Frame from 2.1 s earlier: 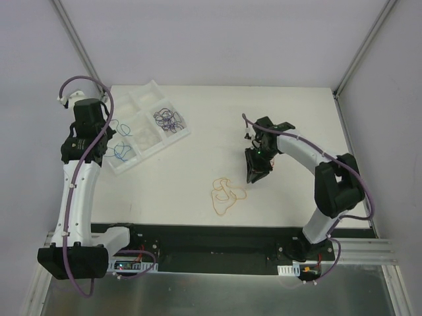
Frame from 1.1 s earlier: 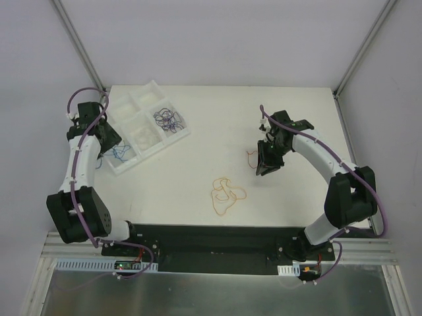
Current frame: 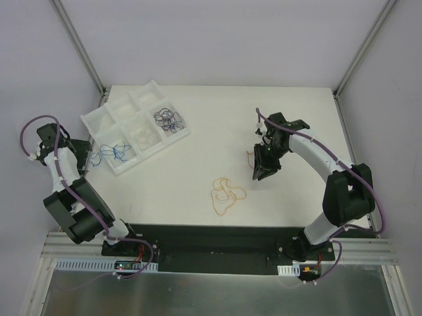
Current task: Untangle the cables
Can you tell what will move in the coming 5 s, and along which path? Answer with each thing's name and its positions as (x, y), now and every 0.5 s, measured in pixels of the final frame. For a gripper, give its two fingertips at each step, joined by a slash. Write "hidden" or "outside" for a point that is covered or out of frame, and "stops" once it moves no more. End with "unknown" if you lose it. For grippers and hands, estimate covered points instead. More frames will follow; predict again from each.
blue cable: (107, 154) (106, 154) (108, 147) (111, 142) (113, 147) stops
orange cable: (226, 194) (226, 194) (226, 194) (226, 194) (226, 194) (226, 194) (226, 194) (226, 195) (227, 196) (229, 193) (221, 186)
robot's left gripper: (85, 170)/(89, 151) (89, 167)/(88, 157) (88, 155)/(88, 154) (110, 134)/(110, 134) (108, 144)/(114, 132) (161, 143)/(172, 137) (221, 177)/(231, 179) (216, 193)/(224, 195) (216, 195)/(219, 196) (216, 196)/(216, 196) (180, 179)/(181, 179)
robot's right gripper: (254, 179)/(258, 179) (254, 178)/(258, 179) (254, 179)/(258, 179) (255, 179)/(259, 180) (257, 179)/(261, 180) (256, 179)/(260, 180) (257, 181)/(261, 181) (249, 186)/(256, 187) (243, 191)/(249, 190) (247, 190)/(247, 190) (264, 183)/(264, 183)

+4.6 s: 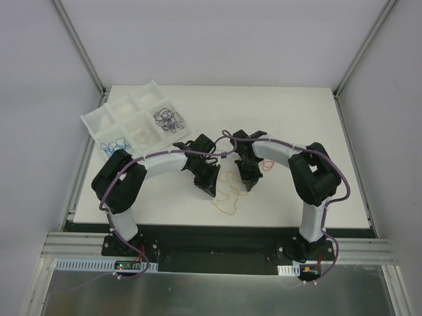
orange cable: (229, 192) (219, 185) (211, 179) (216, 181) (221, 184) (219, 181) (218, 176) (208, 153) (175, 88) (158, 85) (149, 93)
robot's left gripper: (215, 195)/(215, 195) (170, 177)/(171, 177) (144, 173)/(145, 173) (198, 182)/(199, 182) (214, 173)/(233, 181) (200, 174)/(221, 183) (213, 180)/(214, 181) (203, 144)/(203, 145) (164, 73)/(165, 73) (138, 72)/(138, 72) (142, 81)/(143, 81)
robot's right gripper: (248, 189)/(248, 189) (262, 183)/(262, 183) (245, 186)/(245, 186) (236, 183)/(242, 183) (252, 180)/(257, 181) (253, 180)/(258, 182) (254, 182)/(258, 183) (254, 181)/(258, 183) (257, 183)/(261, 185) (269, 173)/(273, 174) (272, 176)/(277, 177)

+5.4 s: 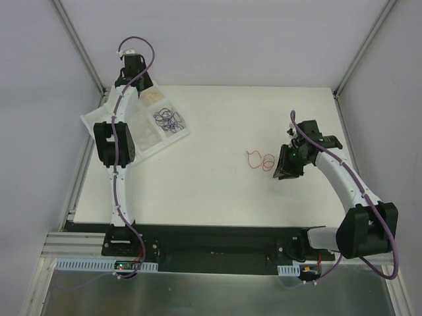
red cable: (261, 161) (261, 161) (260, 161) (235, 175) (231, 186) (209, 165) (186, 144) (154, 115) (127, 97) (128, 108) (127, 109)
robot's left gripper: (141, 86)/(148, 83) (148, 101)/(160, 96) (191, 150)/(206, 152) (192, 152)/(206, 153) (212, 180)/(229, 182) (230, 181)/(240, 185) (218, 168)/(219, 168) (145, 103)/(145, 103) (125, 83)/(125, 82) (122, 106)/(129, 101) (149, 137)/(160, 132)
robot's right gripper: (274, 176)/(279, 177) (265, 160)/(279, 166) (263, 161)/(271, 164) (238, 172)/(238, 172) (244, 176)/(256, 180) (260, 174)/(271, 178) (259, 175)/(270, 180) (259, 176)/(270, 180) (259, 175)/(270, 179) (260, 174)/(271, 179) (258, 170)/(270, 173)

